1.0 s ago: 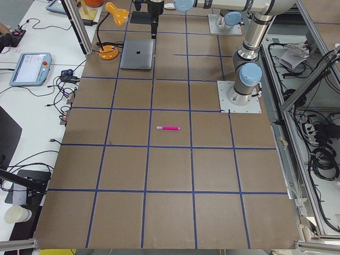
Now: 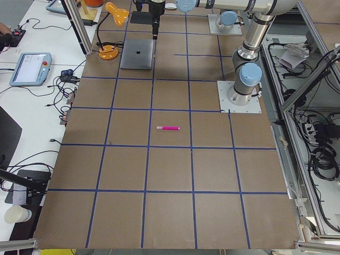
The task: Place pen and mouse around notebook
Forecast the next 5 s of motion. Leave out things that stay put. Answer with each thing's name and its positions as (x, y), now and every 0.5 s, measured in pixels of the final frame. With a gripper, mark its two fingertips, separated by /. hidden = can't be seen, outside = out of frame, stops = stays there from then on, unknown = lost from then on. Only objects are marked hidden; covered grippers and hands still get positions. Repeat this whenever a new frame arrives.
pink pen: (168, 128) (168, 128) (168, 128) (168, 128) (168, 127) (167, 120) (165, 110) (164, 86) (162, 62) (167, 54) (171, 54)
white computer mouse: (171, 6) (171, 6) (171, 6) (171, 6) (171, 6) (171, 4) (168, 4) (158, 7) (147, 9) (144, 13) (144, 16)
right gripper: (155, 40)/(155, 37) (157, 80)/(158, 75) (159, 119)/(160, 114) (162, 131)/(162, 126) (162, 130)/(163, 127) (161, 123)/(162, 120) (160, 113)/(161, 109) (160, 88)/(162, 87) (160, 64)/(163, 64) (165, 57)/(168, 57) (168, 54)/(172, 55)
left gripper: outside outside (172, 7)/(172, 4) (171, 8)/(171, 4) (171, 8)/(171, 5) (170, 6)/(170, 3) (168, 6)/(168, 2) (157, 8)/(157, 5) (146, 11)/(146, 7) (143, 14)/(143, 11) (143, 17)/(143, 14)

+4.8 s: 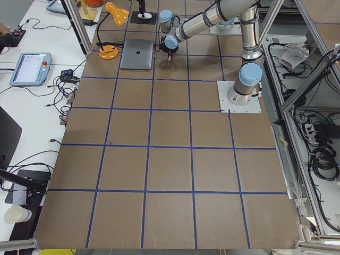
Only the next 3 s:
right gripper: (168, 56)/(172, 57) (168, 49)/(173, 51) (168, 43)/(173, 44) (166, 44)/(168, 43) (164, 44)/(164, 41) stops

